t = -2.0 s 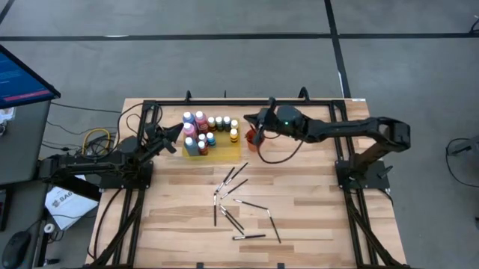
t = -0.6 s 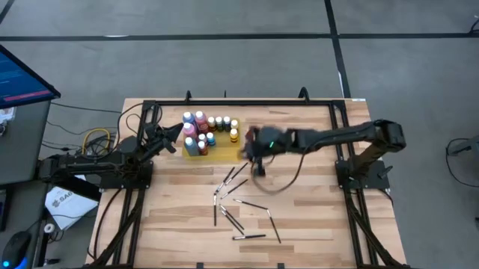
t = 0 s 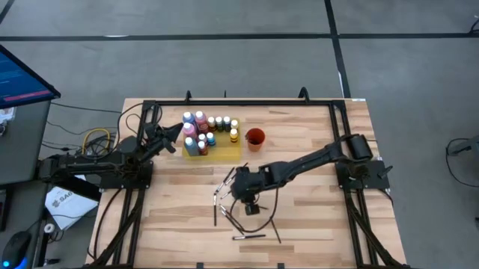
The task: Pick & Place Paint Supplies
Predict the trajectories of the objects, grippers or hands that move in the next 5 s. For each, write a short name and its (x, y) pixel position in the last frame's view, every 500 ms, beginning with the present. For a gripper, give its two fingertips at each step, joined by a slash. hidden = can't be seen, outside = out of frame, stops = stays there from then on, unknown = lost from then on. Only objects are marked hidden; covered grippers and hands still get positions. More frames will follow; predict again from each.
thin black paintbrush: (251, 204) (251, 204) (251, 204) (251, 204) (251, 204) (251, 205) (251, 205) (250, 204) (245, 198) (239, 191) (233, 183)
robot's right gripper: (235, 199)/(235, 196) (232, 201)/(231, 193) (230, 200)/(230, 194) (230, 201)/(230, 195) (231, 199)/(232, 198) (230, 192)/(230, 190) (232, 203)/(232, 196) (233, 200)/(233, 199) (230, 194)/(230, 194) (227, 157)/(227, 157) (213, 177)/(214, 171)

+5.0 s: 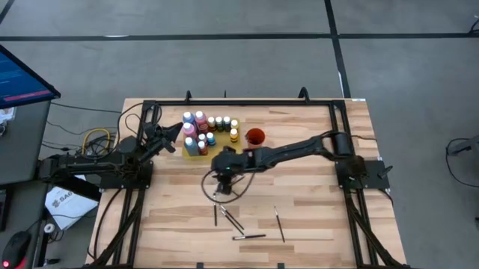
thin black paintbrush: (233, 183) (233, 182) (233, 181) (232, 179) (241, 142) (248, 122) (249, 124) (251, 134) stops
robot's right gripper: (213, 177)/(214, 171) (215, 181)/(216, 174) (220, 178)/(220, 177) (211, 175)/(211, 175) (224, 120)/(224, 120) (245, 115)/(245, 115) (243, 120)/(243, 119) (245, 127)/(246, 125) (272, 176)/(273, 175) (272, 207)/(276, 204) (267, 212)/(273, 207)

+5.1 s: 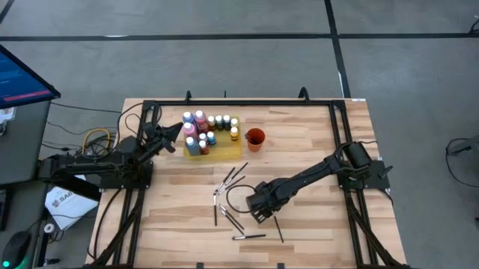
thin black paintbrush: (278, 224) (275, 226) (281, 223) (275, 216) (269, 208) (267, 206) (267, 206) (268, 206) (263, 189) (258, 153) (252, 129)
robot's right gripper: (267, 212)/(273, 207) (270, 214)/(274, 211) (273, 214)/(273, 213) (264, 201)/(264, 201) (259, 197)/(260, 195) (257, 193)/(262, 188) (256, 197)/(260, 193) (258, 195)/(258, 195) (252, 182)/(252, 182) (250, 138)/(250, 138) (243, 108)/(243, 108)

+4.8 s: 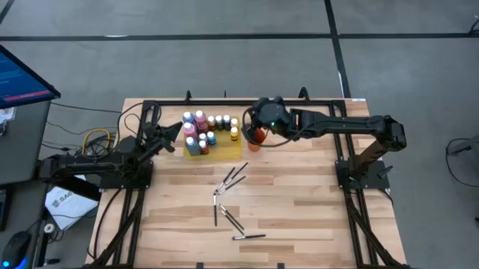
thin black paintbrush: (256, 132) (247, 125) (250, 128) (253, 130) hidden (254, 134) stops
robot's right gripper: (248, 112)/(248, 112) (238, 113)/(238, 113) (242, 116)/(242, 116) (246, 121)/(246, 121) (248, 127)/(252, 121) (232, 157)/(234, 147) (210, 186)/(209, 177) (238, 212)/(237, 203) (235, 233)/(233, 224) (231, 241)/(230, 234) (231, 243)/(230, 237)

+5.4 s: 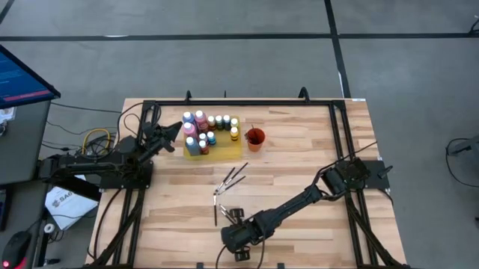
wide black paintbrush: hidden hidden (231, 194) (238, 151) (244, 126) (247, 124) (249, 128) (251, 132) (252, 137) stops
robot's right gripper: (232, 240)/(232, 240) (233, 241)/(233, 241) (224, 210)/(224, 210) (222, 154)/(222, 154) (238, 117)/(238, 117) (241, 118)/(241, 118) (241, 125)/(243, 120) (225, 169)/(228, 161) (217, 198)/(220, 190) (215, 202)/(218, 194) (217, 206)/(219, 200)

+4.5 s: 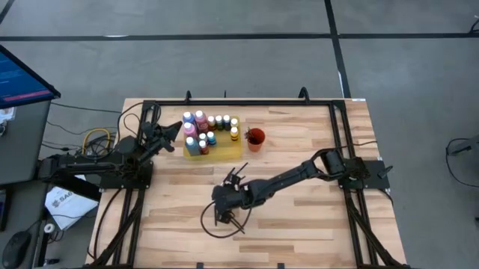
black paintbrush: (232, 217) (232, 217) (233, 217) (240, 217) (246, 214) (253, 210) (261, 207) (275, 207) (292, 220) (302, 235) (309, 245)
flat black paintbrush: (215, 210) (213, 210) (204, 213) stops
robot's right gripper: (215, 202)/(218, 194) (217, 206)/(219, 200) (220, 204)/(220, 203) (220, 196)/(220, 196) (241, 198)/(244, 192) (242, 199)/(246, 192) (251, 197)/(254, 191) (261, 192)/(265, 186) (285, 193)/(290, 184) (315, 231)/(316, 220) (327, 241)/(326, 231)

